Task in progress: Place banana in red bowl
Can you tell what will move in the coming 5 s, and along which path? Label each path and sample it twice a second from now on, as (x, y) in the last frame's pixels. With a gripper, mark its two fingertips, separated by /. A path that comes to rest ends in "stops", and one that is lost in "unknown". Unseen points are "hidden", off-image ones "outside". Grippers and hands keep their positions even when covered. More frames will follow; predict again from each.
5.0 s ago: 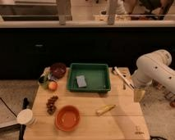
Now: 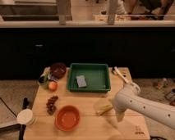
robot's right gripper: (119, 120)/(110, 102) (117, 120)/(108, 102) (116, 120)/(107, 102) (115, 119)/(106, 102) (114, 118)/(106, 102) (113, 115)/(108, 105) (116, 118)/(107, 101) (112, 117)/(104, 100) (110, 116)/(104, 102) (107, 110)/(106, 106) (108, 108)/(108, 107)

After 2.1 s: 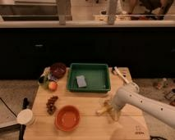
yellow banana: (106, 110) (106, 110) (106, 111) (106, 111) (106, 110) (105, 109) (104, 108) (102, 109) (99, 109) (96, 109) (93, 109)
robot's right gripper: (114, 117)/(107, 103) (113, 115)/(108, 105) (115, 118)/(107, 101) (112, 117)/(104, 100) (110, 115)/(104, 103) (107, 109)/(106, 107) (109, 107)/(108, 106) (109, 106)/(109, 105) (107, 104)/(107, 103) (104, 103)/(104, 102) (101, 103)/(100, 102)

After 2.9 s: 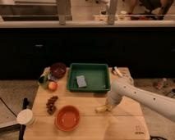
yellow banana: (105, 108) (102, 109) (99, 109) (97, 109) (94, 109) (91, 109) (88, 109) (85, 109) (83, 109) (80, 109) (77, 109)
robot's right gripper: (108, 108)/(108, 107) (109, 106)/(109, 105) (107, 104)/(107, 103) (104, 103)/(104, 102) (101, 103)/(101, 102) (97, 103)/(97, 102) (95, 103)/(94, 102) (92, 103)/(91, 102) (89, 103)/(88, 102) (85, 104)/(84, 103) (81, 105)/(80, 105)

